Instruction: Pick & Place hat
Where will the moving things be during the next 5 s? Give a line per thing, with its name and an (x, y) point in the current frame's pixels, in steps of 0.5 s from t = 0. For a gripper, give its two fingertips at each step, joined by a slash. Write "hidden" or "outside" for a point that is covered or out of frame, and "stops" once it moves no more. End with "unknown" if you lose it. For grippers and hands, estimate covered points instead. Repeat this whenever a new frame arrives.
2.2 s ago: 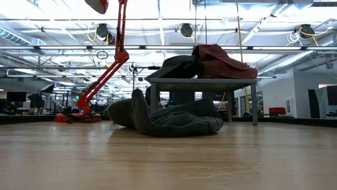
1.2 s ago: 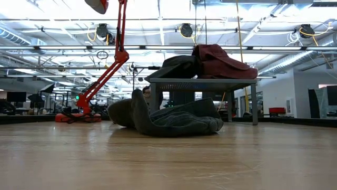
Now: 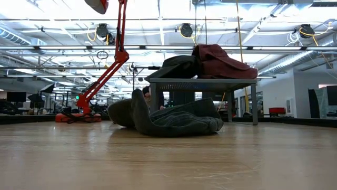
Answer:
black baseball cap: hidden hidden hidden (143, 1) (148, 1) hidden hidden (169, 9) (166, 22) (159, 46) (162, 57)
robot's right gripper: outside outside outside outside outside outside outside outside outside (160, 19)/(161, 21) (167, 31)/(169, 33)

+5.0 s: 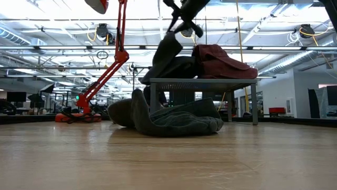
black baseball cap: (162, 57) (166, 60) (170, 62) (169, 61) (168, 61) (168, 61) (168, 61) (168, 61) (168, 61) (168, 61) hidden
dark gray baseball cap: (166, 116) (166, 116) (166, 116) (166, 116) (166, 116) (166, 116) (166, 116) (166, 116) (166, 116) (164, 115) (160, 76)
robot's left gripper: outside outside outside outside outside outside outside (130, 64)/(107, 61) (119, 106)/(98, 109) (122, 118)/(112, 123) (112, 91)/(111, 91)
robot's right gripper: (167, 31)/(169, 33) (181, 41)/(183, 42) (189, 59)/(190, 59) (185, 51)/(196, 54) (191, 31)/(201, 34) (199, 12)/(206, 20) outside outside outside outside outside

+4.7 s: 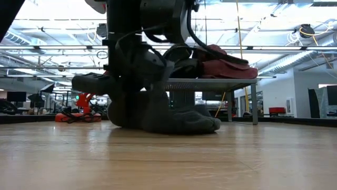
dark gray baseball cap: (163, 113) (158, 51) hidden hidden hidden hidden hidden hidden hidden hidden hidden
robot's left gripper: (119, 118)/(117, 119) (104, 45)/(103, 45) outside outside outside outside outside outside outside outside outside

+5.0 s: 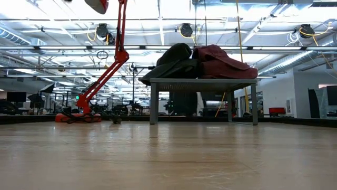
dark gray baseball cap: hidden (173, 1) (170, 5) (166, 10) (158, 25) (158, 39) (163, 52) (167, 53) (171, 59) stops
robot's left gripper: outside (87, 16)/(83, 11) (86, 33)/(82, 29) (80, 44)/(76, 40) (80, 53)/(77, 49) stops
robot's right gripper: outside outside outside outside outside (158, 15)/(159, 16) (173, 31)/(174, 32) (183, 45)/(184, 46) (188, 66)/(189, 66) (187, 60)/(191, 61) (188, 44)/(192, 46)

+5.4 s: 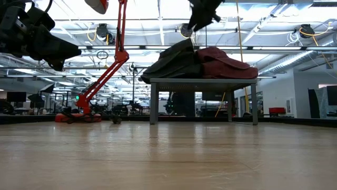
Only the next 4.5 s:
robot's right gripper: (188, 29)/(194, 32) (199, 11)/(203, 16) (232, 24)/(235, 29) (247, 31)/(247, 37) (249, 42)/(249, 47) (251, 55)/(249, 59) (254, 70)/(252, 75) (254, 70)/(252, 75) (252, 65)/(250, 70) (253, 69)/(252, 74)

